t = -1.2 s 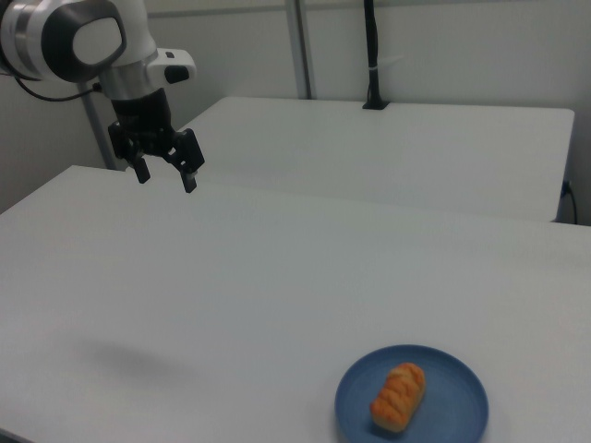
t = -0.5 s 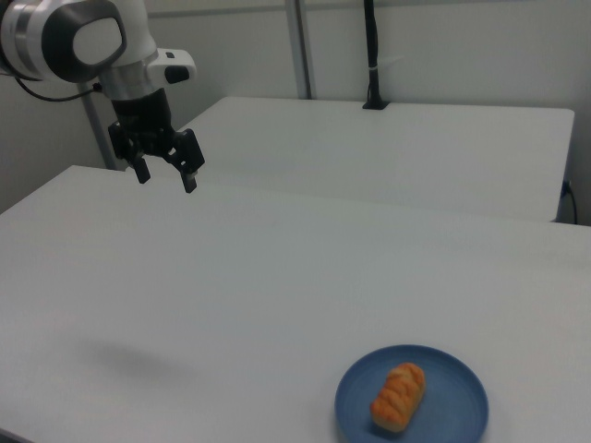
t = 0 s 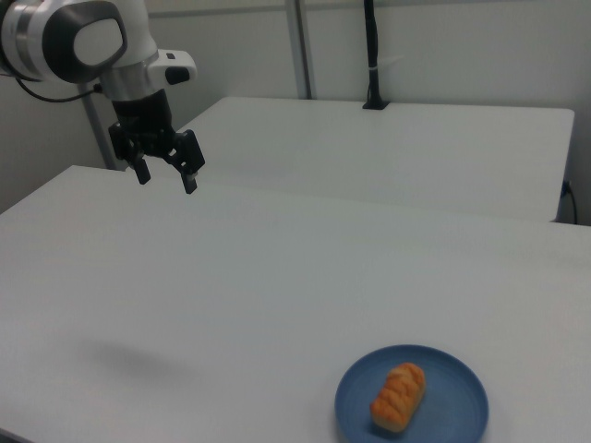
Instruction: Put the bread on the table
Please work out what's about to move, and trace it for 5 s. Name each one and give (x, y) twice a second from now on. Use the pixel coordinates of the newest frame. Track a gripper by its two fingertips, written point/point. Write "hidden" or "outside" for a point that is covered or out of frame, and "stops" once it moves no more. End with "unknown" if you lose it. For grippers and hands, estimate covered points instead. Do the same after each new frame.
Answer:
golden bread loaf: (398, 397) (398, 397) (398, 397) (398, 397) (398, 397) (398, 397) (398, 397) (398, 396) (398, 396) (398, 392) (381, 344)
gripper: (190, 192)/(148, 184) (201, 193)/(159, 184) (246, 209)/(206, 195) (317, 249)/(278, 230) (369, 289)/(325, 270) (405, 340)/(356, 321) (422, 375)/(370, 356) (422, 395)/(370, 377) (420, 405)/(376, 391) (409, 401)/(389, 395) (396, 350)/(377, 346)

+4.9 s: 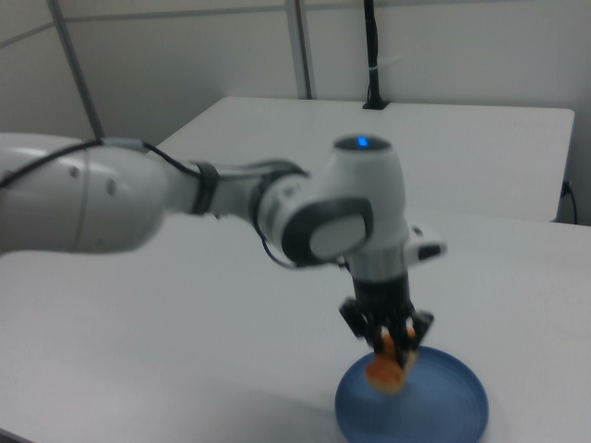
golden bread loaf: (392, 359) (320, 265) (236, 206) (148, 181) (126, 202) (113, 221) (114, 226) stops
gripper: (401, 363)/(382, 359) (344, 272)/(325, 270) (234, 190)/(217, 189) (153, 184)/(138, 183) (126, 208)/(113, 207) (118, 226)/(105, 225) (122, 224)/(98, 223) (124, 197)/(91, 194) (132, 168)/(98, 164) (141, 160)/(108, 145) (157, 184)/(121, 170)

